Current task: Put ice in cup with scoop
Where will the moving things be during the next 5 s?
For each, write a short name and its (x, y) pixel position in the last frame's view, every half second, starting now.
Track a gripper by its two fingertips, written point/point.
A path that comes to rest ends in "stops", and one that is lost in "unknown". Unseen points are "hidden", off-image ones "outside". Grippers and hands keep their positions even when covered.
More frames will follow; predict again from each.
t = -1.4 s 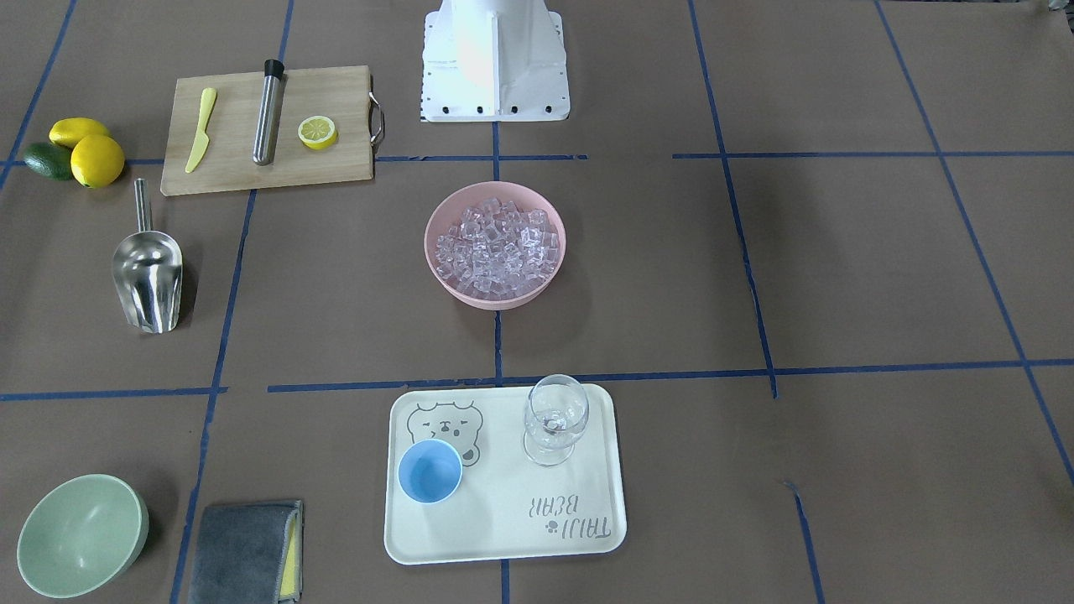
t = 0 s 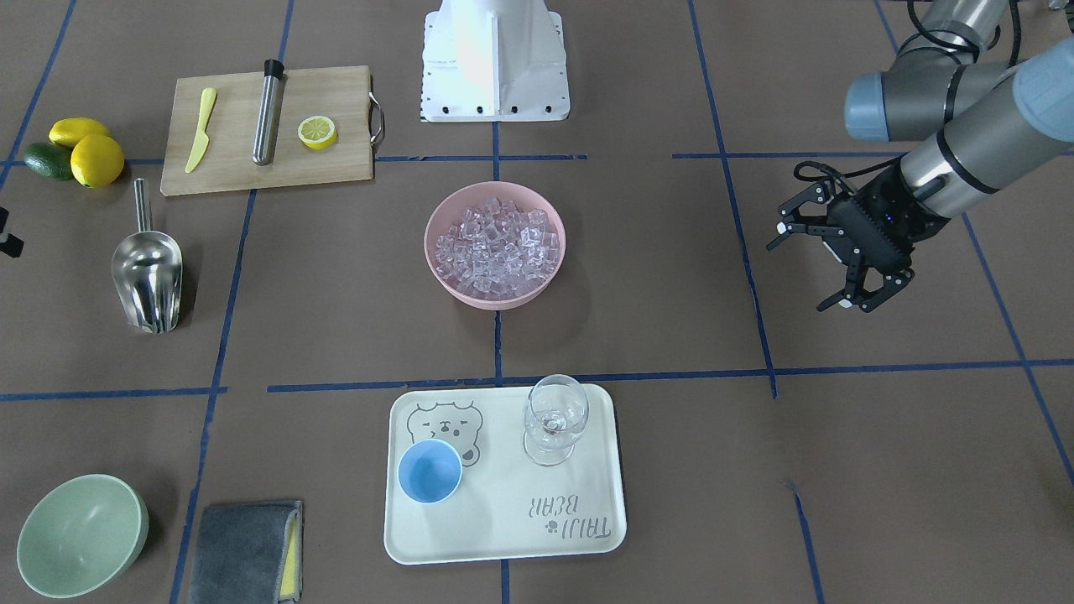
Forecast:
metal scoop: (148, 267) (148, 267) (148, 267) (148, 267) (148, 267) (148, 265) (149, 262) (152, 258) (177, 257) (211, 253) (258, 243)
robot's left gripper: (819, 306)/(773, 251) (771, 302)/(734, 243) (707, 279)/(682, 221) (707, 284)/(684, 227) (709, 290)/(685, 233) (709, 290)/(685, 233) (698, 287)/(676, 230) (693, 283)/(671, 226) (690, 282)/(668, 225) (682, 281)/(661, 223) (665, 277)/(649, 218)
robot's right gripper: (18, 252)/outside (123, 240)/(60, 250) (160, 209)/(99, 218) (174, 208)/(113, 216) (180, 215)/(126, 223) (172, 219)/(139, 224) (162, 219)/(149, 221) (164, 211)/(150, 214) (184, 206)/(169, 210) (208, 217)/(191, 222) (222, 204)/(207, 212)

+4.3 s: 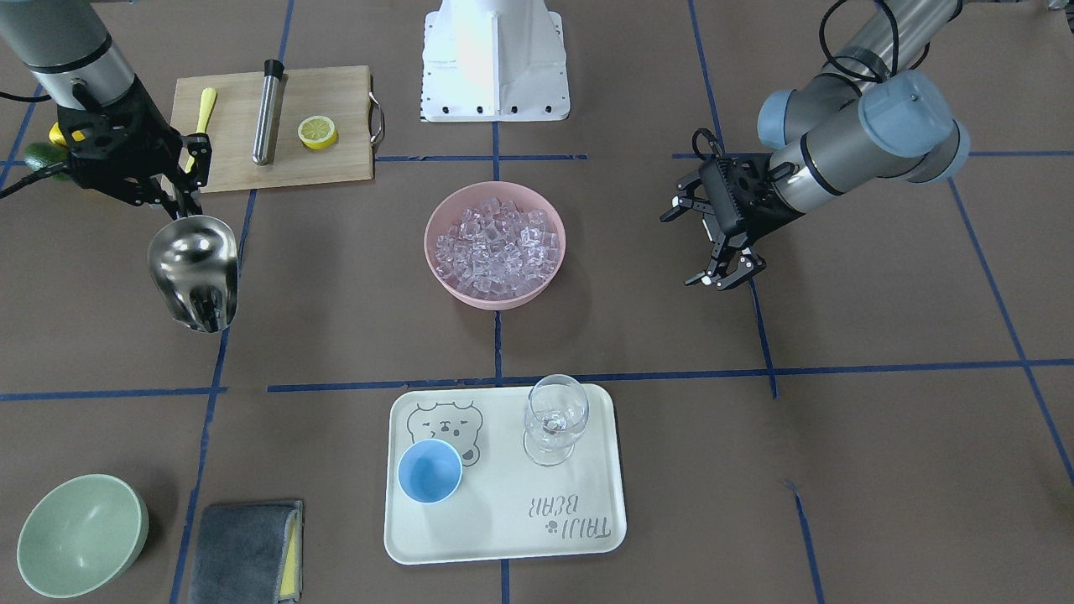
metal scoop: (193, 257) (240, 247) (282, 233) (314, 206) (345, 180) (370, 171) (385, 187) (400, 204) (413, 214) (425, 223) (435, 231)
robot's left gripper: (687, 282)/(665, 224) (674, 279)/(655, 221) (646, 270)/(632, 213) (613, 268)/(601, 214) (591, 270)/(582, 219) (579, 278)/(572, 227) (571, 276)/(564, 225) (564, 274)/(557, 223) stops
robot's right gripper: (199, 213)/(183, 218) (218, 208)/(203, 215) (223, 196)/(211, 206) (246, 170)/(237, 181) (292, 144)/(286, 155) (326, 142)/(321, 154) (343, 169)/(340, 182) (355, 178)/(353, 191) (367, 178)/(366, 191) (381, 194)/(380, 206) (393, 207)/(393, 220)

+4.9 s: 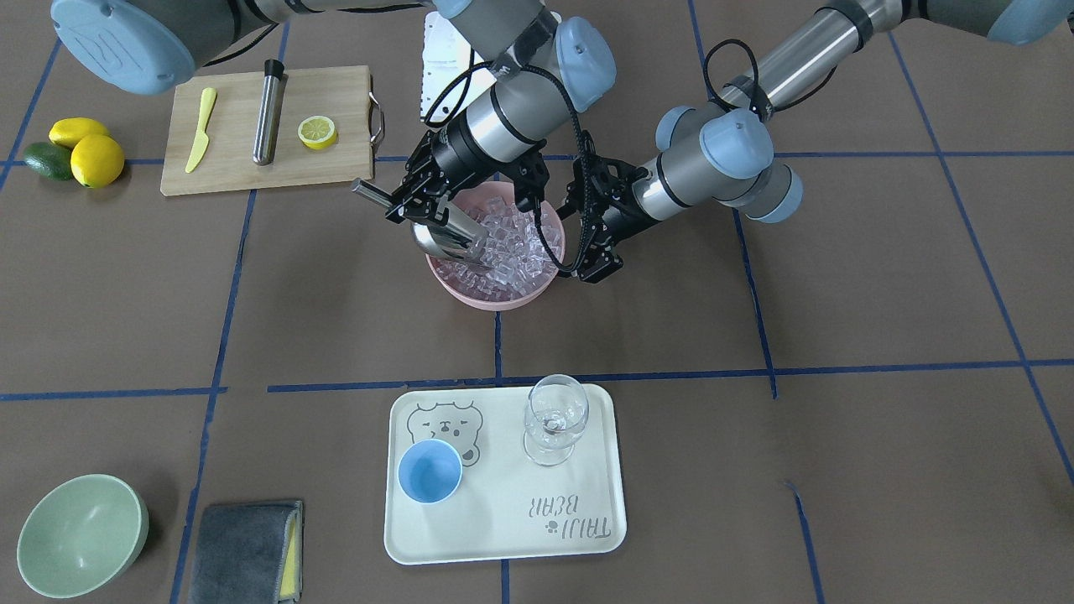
metal scoop: (435, 230) (435, 234) (435, 239) (431, 244) (437, 242) (444, 241) (448, 243) (443, 245) (426, 246) (394, 258) (338, 289)
small portion of clear ice cubes: (482, 255) (480, 256) (479, 256) (477, 259) (482, 256) (483, 254) (479, 256) (472, 257) (459, 258) (426, 273) (359, 310)
robot's left gripper: (560, 274)/(554, 223) (559, 274)/(553, 222) (558, 274)/(552, 222) (558, 274)/(552, 222) (558, 274)/(551, 223) (558, 275)/(552, 223) (559, 275)/(552, 223) (558, 275)/(551, 223) (558, 276)/(551, 224) (586, 297)/(573, 244) (672, 335)/(644, 279)
robot's right gripper: (391, 205)/(391, 217) (388, 215)/(388, 227) (384, 225)/(384, 236) (382, 235)/(381, 247) (393, 236)/(392, 248) (399, 236)/(398, 248) (398, 240)/(396, 252) (388, 243)/(387, 255) (374, 242)/(372, 256) (338, 249)/(335, 264) (285, 270)/(276, 286)

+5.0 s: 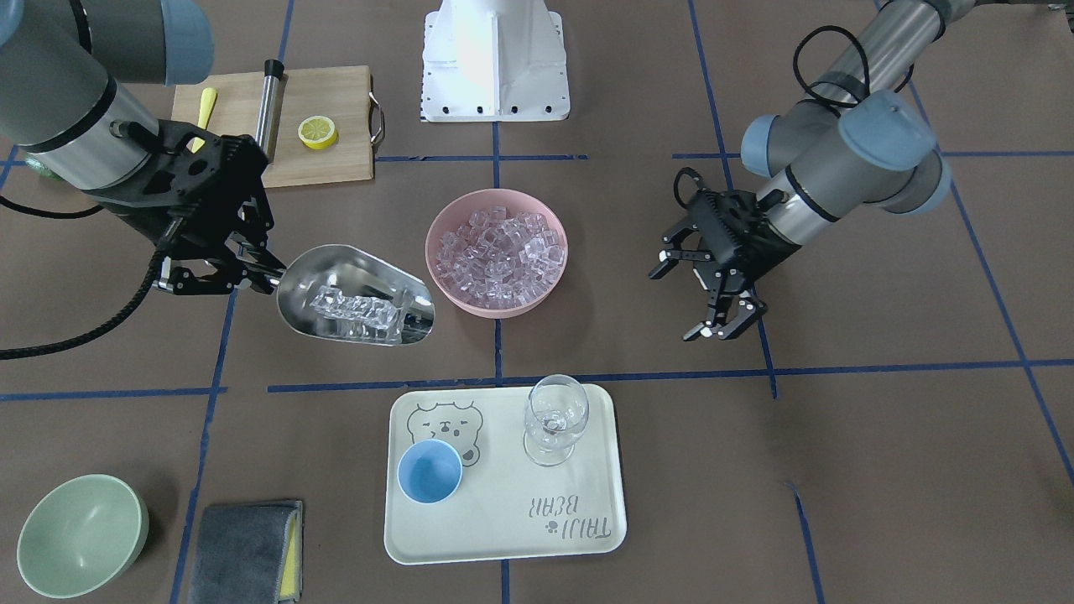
metal scoop: (336, 290) (325, 329) (314, 367) (318, 391) (344, 395) (368, 398) (372, 391) (375, 384) (305, 358) (219, 328) (133, 298)
small portion of clear ice cubes: (356, 312) (341, 349) (327, 386) (330, 409) (356, 413) (382, 419) (407, 441) (432, 464) (437, 470) stops
robot's left gripper: (680, 336)/(651, 280) (885, 355)/(828, 306) (1031, 330)/(958, 292) outside/(1018, 289) outside/(1027, 289) outside/(1028, 289) outside/(1028, 290) outside/(1028, 290) outside/(1028, 289) outside/(1032, 288) outside/(1040, 271)
robot's right gripper: (283, 271)/(274, 287) (249, 306)/(235, 321) (253, 328)/(237, 339) (291, 329)/(275, 339) (316, 328)/(300, 338) (337, 317)/(321, 326) (346, 305)/(329, 313) (345, 297)/(328, 305) (330, 286)/(312, 293) (231, 249)/(212, 253) (141, 227)/(123, 230)

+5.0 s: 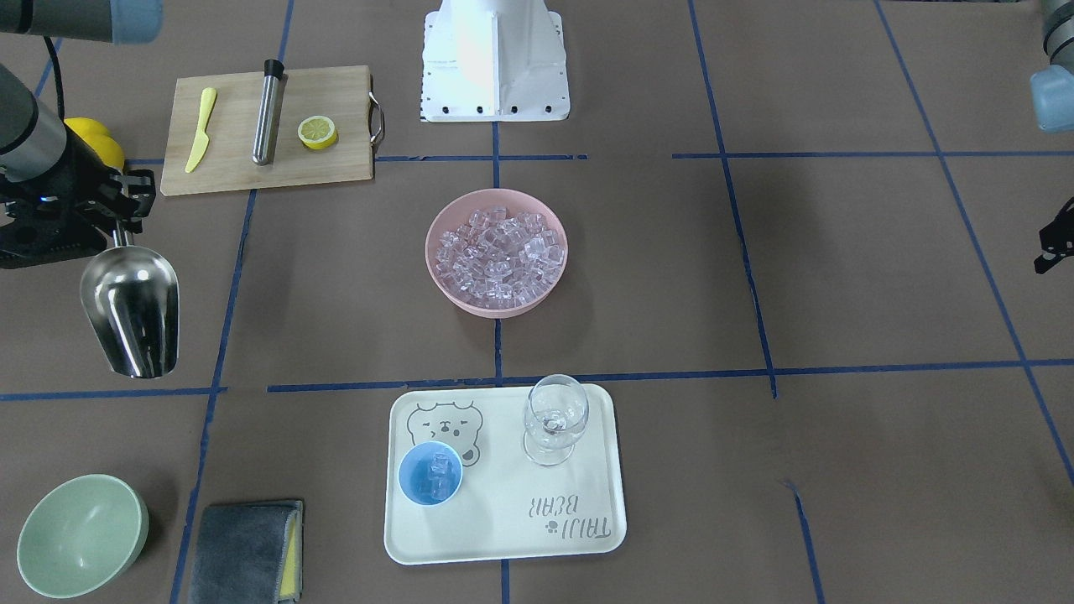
metal scoop: (129, 297) (99, 289) (88, 282) (129, 277) (169, 272) stops
robot's left gripper: outside/(1040, 270) outside/(1043, 257) outside/(1043, 256) outside/(1045, 257) outside/(1045, 259) outside/(1046, 259) outside/(1047, 259) outside/(1061, 255) outside outside outside
robot's right gripper: (139, 227)/(120, 230) (98, 228)/(81, 231) (118, 230)/(104, 231) (174, 227)/(160, 228) (189, 223)/(174, 224) (200, 218)/(147, 221) (180, 236)/(118, 237) (39, 275)/outside outside outside outside

